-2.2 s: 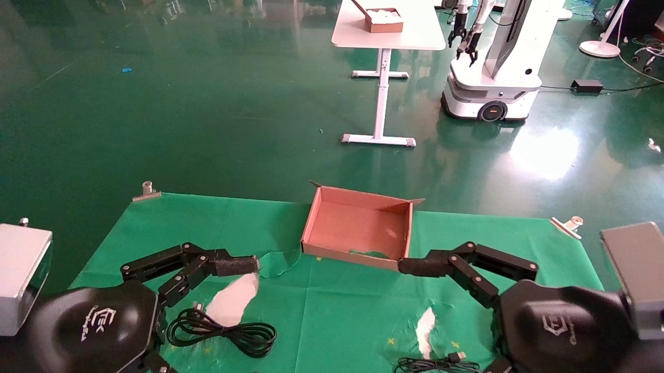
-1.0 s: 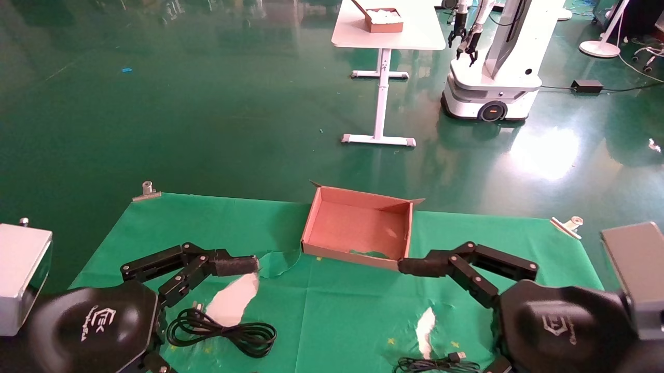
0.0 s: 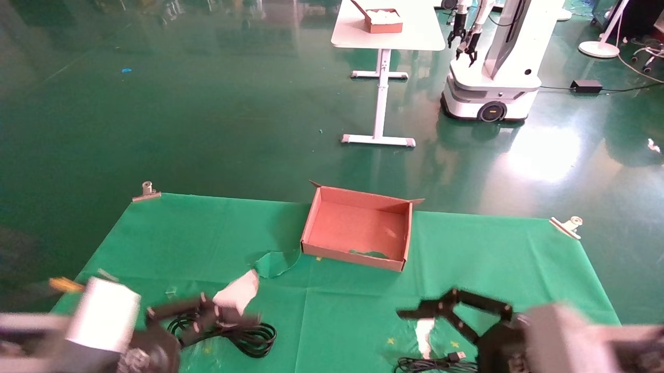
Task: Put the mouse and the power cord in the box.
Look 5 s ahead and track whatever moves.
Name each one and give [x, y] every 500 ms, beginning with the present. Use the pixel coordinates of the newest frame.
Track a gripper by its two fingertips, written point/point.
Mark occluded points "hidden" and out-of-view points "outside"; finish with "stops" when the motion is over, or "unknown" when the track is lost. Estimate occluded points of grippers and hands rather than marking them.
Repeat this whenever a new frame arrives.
black coiled power cord: [221, 333] [221, 333] [221, 333] [221, 333] [221, 332] [221, 332] [222, 331] [222, 329] [223, 325] [224, 325] [274, 284]
black wired mouse: [439, 368] [439, 368] [439, 368] [439, 368] [439, 368] [439, 367] [439, 366] [439, 364] [438, 359] [439, 356] [466, 316]
robot's left gripper: outside/[250, 339] [206, 361]/[214, 314] [218, 348]/[225, 306] [219, 346]/[227, 304] [219, 346]/[227, 304] [220, 345]/[227, 305] [222, 340]/[227, 310] [225, 332]/[227, 319] [225, 328]/[227, 322] [227, 327]/[228, 321] [282, 275]/[282, 269]
robot's right gripper: outside/[416, 307] outside/[437, 321] outside/[451, 330] outside/[464, 342] [442, 369]/[440, 322] [439, 361]/[437, 317] [437, 360]/[436, 321] [435, 351]/[434, 330] [433, 343]/[433, 337] [434, 338]/[434, 336] [458, 275]/[458, 273]

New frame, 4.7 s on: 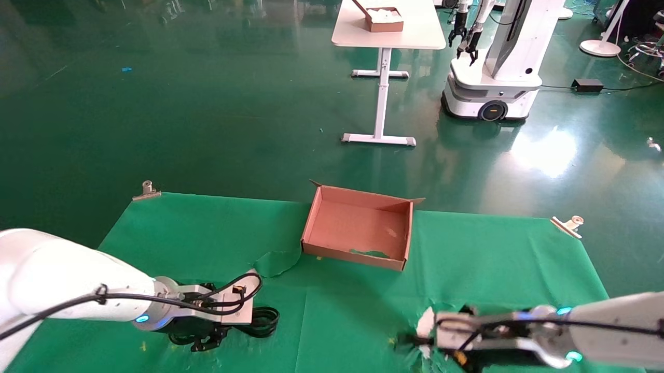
black coiled power cord: [224, 325] [308, 257] [349, 211] [359, 233] [363, 238] stops
black wired mouse: [440, 354] [483, 291] [508, 249] [484, 248] [437, 214] [376, 200] [370, 216] [377, 220] stops
robot's left gripper: [236, 318]/[237, 311] [321, 243]/[322, 237] [342, 215]/[344, 210] [331, 210]/[335, 200] [239, 191]/[244, 167] [201, 212]/[209, 177] [196, 211]/[204, 173] [198, 212]/[206, 173] [198, 212]/[206, 173] [206, 255]/[209, 216] [238, 326]/[235, 282]
robot's right gripper: [438, 323]/[438, 320] [481, 242]/[481, 240] [514, 216]/[515, 214] [491, 208]/[492, 206] [433, 163]/[434, 161] [364, 164]/[365, 162] [356, 176]/[357, 173] [358, 183]/[360, 169] [356, 211]/[367, 182] [359, 234]/[378, 194] [372, 266]/[391, 214]

